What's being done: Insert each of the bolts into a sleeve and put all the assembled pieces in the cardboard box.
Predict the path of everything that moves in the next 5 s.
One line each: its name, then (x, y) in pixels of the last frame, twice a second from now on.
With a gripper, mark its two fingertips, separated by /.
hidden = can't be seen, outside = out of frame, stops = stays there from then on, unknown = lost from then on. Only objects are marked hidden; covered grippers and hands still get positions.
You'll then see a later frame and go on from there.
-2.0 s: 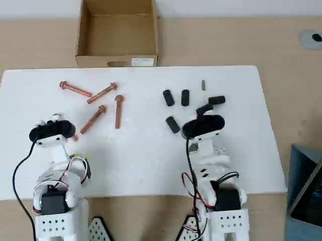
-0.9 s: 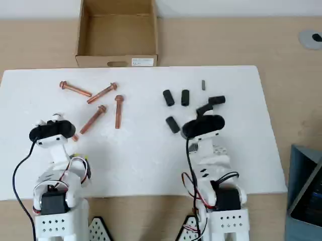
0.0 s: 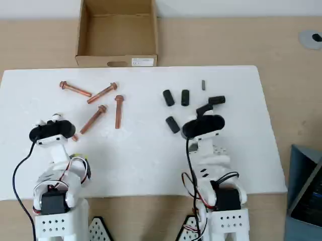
left gripper: (70, 156)/(74, 155) (63, 141)/(67, 140) (58, 136)/(62, 135) (54, 126)/(59, 125) (50, 117)/(55, 116) (52, 119)/(57, 118) (53, 119)/(61, 117) (53, 119)/(66, 116) stops
right gripper: (197, 139)/(201, 138) (197, 139)/(201, 138) (197, 139)/(201, 138) (198, 139)/(202, 138) (204, 126)/(208, 125) (198, 111)/(206, 108) (185, 117)/(195, 112) (171, 123)/(184, 116) (169, 126)/(182, 119) (169, 127)/(180, 121) (169, 123)/(178, 118)

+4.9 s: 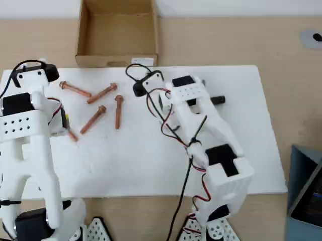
left gripper: (53, 119)/(66, 116) (53, 119)/(66, 116) (50, 113)/(63, 111) (58, 102)/(71, 101) (73, 90)/(86, 91) (87, 82)/(99, 85) (98, 80)/(111, 84) (102, 82)/(115, 86) (106, 84)/(117, 88) (110, 82)/(115, 86) (103, 74)/(108, 77)
right gripper: (170, 127)/(178, 122) (168, 111)/(177, 106) (184, 110)/(194, 106) (204, 118)/(214, 115) (220, 126)/(230, 124) (229, 131)/(239, 129) (228, 131)/(239, 129) (228, 131)/(238, 130) (228, 131)/(238, 130) (229, 130)/(239, 128) (231, 125)/(241, 123)

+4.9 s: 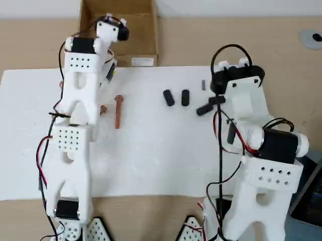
black cylindrical sleeve: hidden hidden hidden hidden (184, 122) (151, 140) (150, 140) (148, 141) (147, 142) hidden hidden
copper bolt: hidden hidden hidden (92, 125) (91, 120) (116, 119) (121, 120) (126, 121) (131, 124) (139, 133) (146, 142)
left gripper: (104, 71)/(110, 75) (97, 85)/(103, 87) (91, 100)/(97, 100) (84, 114)/(91, 112) (77, 114)/(87, 110) (102, 110)/(113, 107) (107, 111)/(118, 108) (112, 111)/(122, 108) (117, 113)/(128, 110) (124, 123)/(135, 122) (131, 132)/(142, 133)
right gripper: (232, 126)/(242, 124) (226, 123)/(237, 121) (220, 119)/(231, 118) (214, 116)/(225, 115) (179, 127)/(190, 123) (146, 145)/(157, 138) (145, 145)/(156, 138) (144, 146)/(154, 138) (143, 147)/(153, 138) stops

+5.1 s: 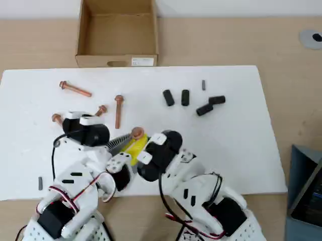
black cylindrical sleeve: hidden hidden (147, 143) (160, 134) hidden hidden hidden hidden hidden hidden hidden
copper bolt: (148, 144) (149, 145) (150, 147) (163, 138) hidden hidden hidden hidden hidden hidden hidden
left gripper: (132, 134)/(144, 136) (122, 125)/(130, 127) (111, 116)/(116, 118) (83, 121)/(87, 121) (81, 137)/(85, 136) stops
right gripper: (141, 148)/(151, 139) (142, 148)/(152, 139) (142, 148)/(152, 139) (155, 139)/(166, 132) (157, 107)/(168, 102) (143, 59)/(153, 54) (126, 38)/(135, 32) (116, 30)/(125, 25) (118, 31)/(129, 24) (121, 32)/(133, 24) (126, 34)/(140, 25)

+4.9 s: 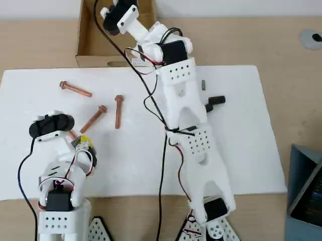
right gripper: (124, 34)/(137, 25) (136, 33)/(149, 24) (154, 63)/(167, 57) (159, 84)/(173, 79) (160, 94)/(173, 89) (161, 99)/(173, 95) (163, 99)/(172, 96) (160, 97)/(169, 94) (180, 90)/(190, 87) (204, 91)/(214, 88) (233, 120)/(244, 119)

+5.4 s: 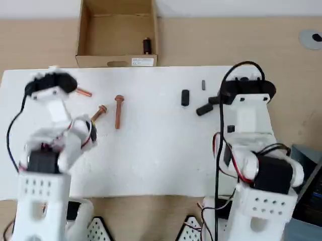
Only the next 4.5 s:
copper bolt: (119, 111) (119, 111) (119, 111) (119, 111) (119, 111) (118, 103) (120, 98) (125, 115) (124, 128) (122, 123)
left gripper: (82, 122)/(89, 122) (96, 102)/(109, 102) (107, 98)/(121, 98) (111, 99)/(123, 99) (115, 101)/(122, 101) (115, 92)/(122, 93) (118, 86)/(124, 87) (124, 102)/(131, 103) (121, 115)/(130, 117) (115, 114)/(125, 113)
right gripper: (234, 133)/(245, 133) (242, 135)/(252, 136) (242, 135)/(253, 136) (242, 135)/(253, 136) (242, 135)/(253, 136) (242, 135)/(253, 136) (242, 134)/(253, 135) (232, 128)/(243, 128) (206, 125)/(217, 123) (171, 133)/(183, 128)

